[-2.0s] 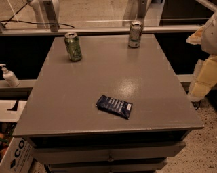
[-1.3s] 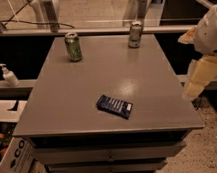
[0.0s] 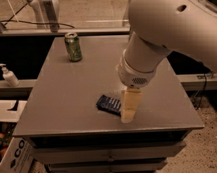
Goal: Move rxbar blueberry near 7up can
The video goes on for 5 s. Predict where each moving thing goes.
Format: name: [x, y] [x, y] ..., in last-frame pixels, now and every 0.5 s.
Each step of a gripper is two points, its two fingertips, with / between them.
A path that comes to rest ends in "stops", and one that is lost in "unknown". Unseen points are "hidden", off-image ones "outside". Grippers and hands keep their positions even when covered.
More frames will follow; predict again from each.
dark blue snack bar: [114, 107] [114, 107] [114, 107] [114, 107] [114, 107] [114, 107] [114, 107] [119, 105] [129, 99] [139, 89] [139, 83]
robot gripper: [126, 121]/[119, 68] [122, 121]/[118, 70] [117, 122]/[118, 73] [113, 123]/[116, 81] [112, 124]/[116, 85] [111, 122]/[114, 90] [110, 113]/[113, 99] [115, 111]/[117, 97] [124, 105]/[125, 91] [134, 95]/[135, 81] [134, 89]/[135, 75]

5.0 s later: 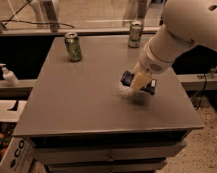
dark blue snack bar: [139, 83] [140, 66] [141, 57] [142, 52] [146, 51] [148, 47] [147, 45] [148, 44] [147, 43] [147, 43] [146, 45]
robot gripper: [134, 89]/[135, 75] [136, 71]/[137, 59] [136, 63]/[138, 50] [138, 58]/[140, 46] [142, 56]/[143, 44] [145, 53]/[146, 41] [144, 51]/[145, 40] [145, 50]/[146, 38] [145, 49]/[145, 38] [144, 48]/[145, 36] [144, 52]/[146, 34]

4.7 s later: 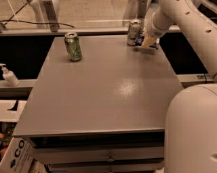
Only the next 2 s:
dark blue snack bar: [147, 42] [145, 47] [145, 49] stops
robot gripper: [144, 47]/[145, 35] [144, 54]/[146, 33] [146, 57]/[150, 27] [151, 58]/[156, 22] [159, 59]/[165, 23]

